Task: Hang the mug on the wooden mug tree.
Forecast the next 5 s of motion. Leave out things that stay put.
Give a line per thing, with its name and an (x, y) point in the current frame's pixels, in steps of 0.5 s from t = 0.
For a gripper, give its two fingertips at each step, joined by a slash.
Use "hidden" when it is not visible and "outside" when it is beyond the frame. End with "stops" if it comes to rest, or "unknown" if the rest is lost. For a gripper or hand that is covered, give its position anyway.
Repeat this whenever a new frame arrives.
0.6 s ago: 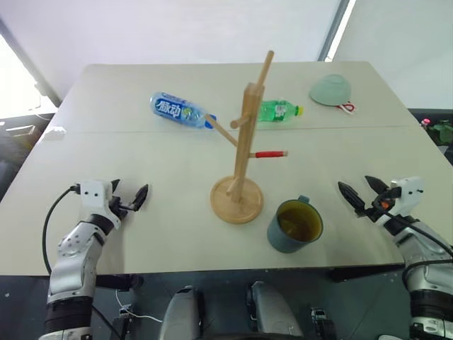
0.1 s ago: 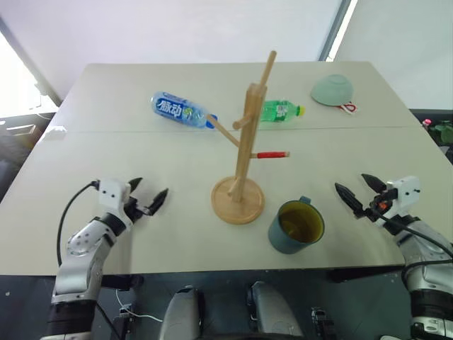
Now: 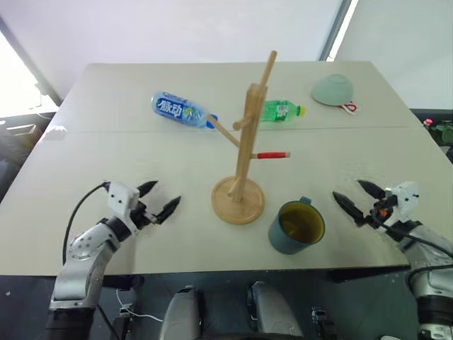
blue-gray mug with olive interior: (295, 225) (295, 225) (295, 225) (294, 225) (292, 224) (302, 212) (308, 201) (302, 191) (288, 185) (275, 181) (266, 182)
left gripper: (158, 181)/(181, 196) (184, 196)/(201, 220) (211, 210)/(222, 244) (217, 212)/(227, 248) (218, 210)/(228, 245) (222, 200)/(231, 236) (224, 189)/(234, 224) (220, 172)/(231, 208) (219, 166)/(230, 203) (220, 160)/(232, 197) (222, 153)/(235, 193)
right gripper: (357, 180)/(333, 191) (335, 182)/(319, 197) (313, 183)/(305, 203) (302, 184)/(297, 203) (287, 192)/(290, 198) (298, 177)/(298, 183) (305, 162)/(304, 167) (296, 150)/(295, 155) (281, 144)/(280, 149) (269, 140)/(268, 145) (265, 132)/(264, 149)

